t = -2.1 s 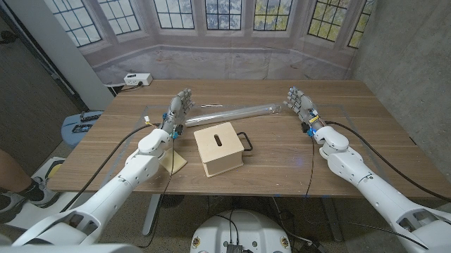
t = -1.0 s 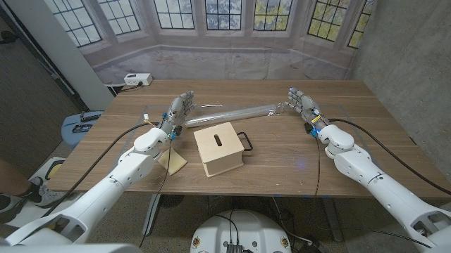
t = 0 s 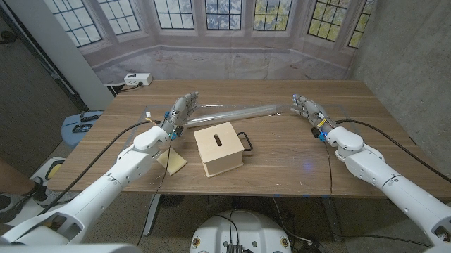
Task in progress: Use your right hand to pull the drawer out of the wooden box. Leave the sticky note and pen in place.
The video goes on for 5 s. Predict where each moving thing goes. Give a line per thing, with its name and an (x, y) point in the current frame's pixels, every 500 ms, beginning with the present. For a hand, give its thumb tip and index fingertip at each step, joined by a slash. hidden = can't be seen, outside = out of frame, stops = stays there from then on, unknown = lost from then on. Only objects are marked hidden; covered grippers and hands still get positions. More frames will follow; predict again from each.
left robot hand: (198, 106)/(195, 93) (201, 106)/(199, 93) (204, 107)/(202, 94) (206, 109)/(205, 96) (204, 109)/(204, 96) (203, 108)/(203, 95) (203, 109)/(204, 96) (203, 110)/(205, 97) (205, 111)/(208, 98) (209, 112)/(212, 98) (211, 113)/(215, 100)
right robot hand: (291, 110)/(295, 96) (294, 109)/(297, 95) (295, 108)/(297, 94) (294, 107)/(295, 93) (292, 106)/(290, 92) (287, 106)/(284, 94) (282, 107)/(278, 97) (277, 109)/(273, 99) (271, 112)/(267, 102) (264, 116)/(261, 105) (259, 122)/(256, 109)

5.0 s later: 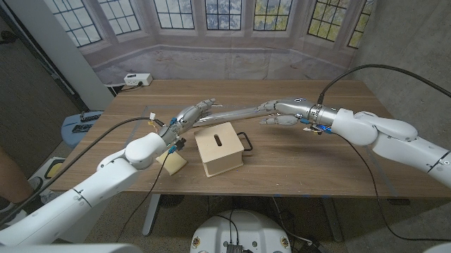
left robot hand: (211, 113)/(215, 100) (211, 116)/(216, 104) (211, 118)/(215, 108) (211, 123)/(216, 112) (212, 129)/(216, 117) (214, 133)/(216, 121) (214, 135)/(217, 123) stops
right robot hand: (259, 122)/(256, 109) (257, 126)/(253, 112) (256, 128)/(252, 115) (257, 132)/(250, 118) (257, 135)/(250, 120) (258, 137)/(250, 122) (259, 139)/(250, 123) (261, 142)/(251, 126) (262, 148)/(250, 132) (263, 153)/(250, 138) (263, 156)/(248, 141)

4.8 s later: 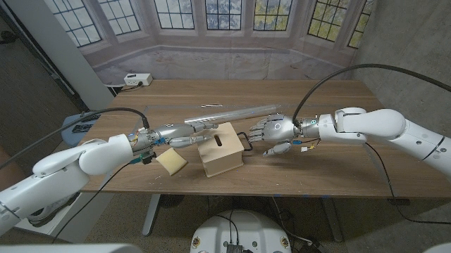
left robot hand: (214, 136)/(218, 126) (214, 136)/(219, 126) (214, 136)/(219, 126) (214, 136)/(220, 126) (214, 136)/(220, 126) (214, 136)/(221, 126) (215, 135)/(222, 125) (216, 134)/(222, 125) (216, 133)/(222, 125) (216, 134)/(222, 128) (216, 136)/(221, 135)

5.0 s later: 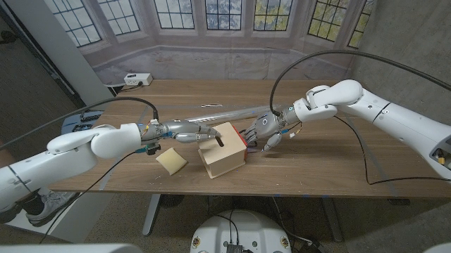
red-fronted wooden drawer with black handle: (228, 148) (230, 147) (232, 146) (234, 145) (237, 143) (240, 142) (243, 141) (247, 140) (249, 139) (251, 138) (253, 136)
right robot hand: (263, 151)/(246, 143) (263, 150)/(247, 142) (263, 150)/(248, 140) (265, 149)/(251, 139) (266, 148)/(254, 138) (269, 145)/(257, 136) (271, 144)/(259, 135) (273, 143)/(262, 133) (275, 141)/(264, 132) (278, 140)/(267, 130) (279, 140)/(269, 130)

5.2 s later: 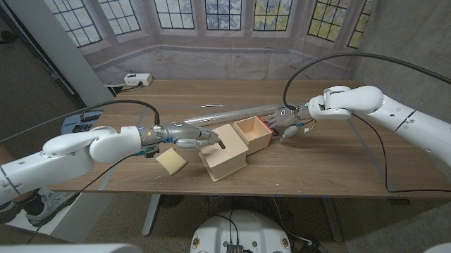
left robot hand: (216, 142)/(221, 141) (215, 142)/(220, 141) (215, 141)/(220, 140) (214, 138)/(220, 138) (213, 132)/(219, 131) (212, 125)/(218, 123) (210, 120)/(217, 118) (205, 114)/(214, 111) (200, 108)/(210, 103) (198, 105)/(210, 99) (196, 98)/(208, 92)
right robot hand: (280, 140)/(269, 129) (280, 137)/(268, 127) (279, 135)/(268, 124) (278, 132)/(268, 121) (276, 129)/(267, 117) (275, 125)/(267, 113) (273, 120)/(267, 108) (271, 114)/(268, 102) (269, 109)/(268, 96) (265, 103)/(266, 89) (264, 98)/(264, 87)

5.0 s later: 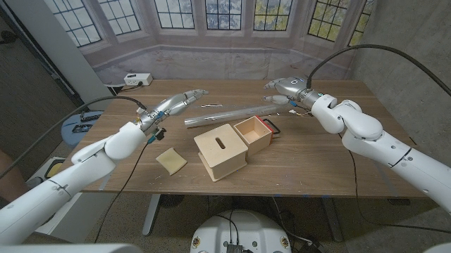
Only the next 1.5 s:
left robot hand: (196, 98)/(208, 92) (195, 95)/(206, 87) (194, 92)/(206, 84) (192, 89)/(205, 81)
right robot hand: (264, 98)/(264, 87) (261, 93)/(264, 83) (260, 90)/(263, 80) (259, 89)/(262, 80)

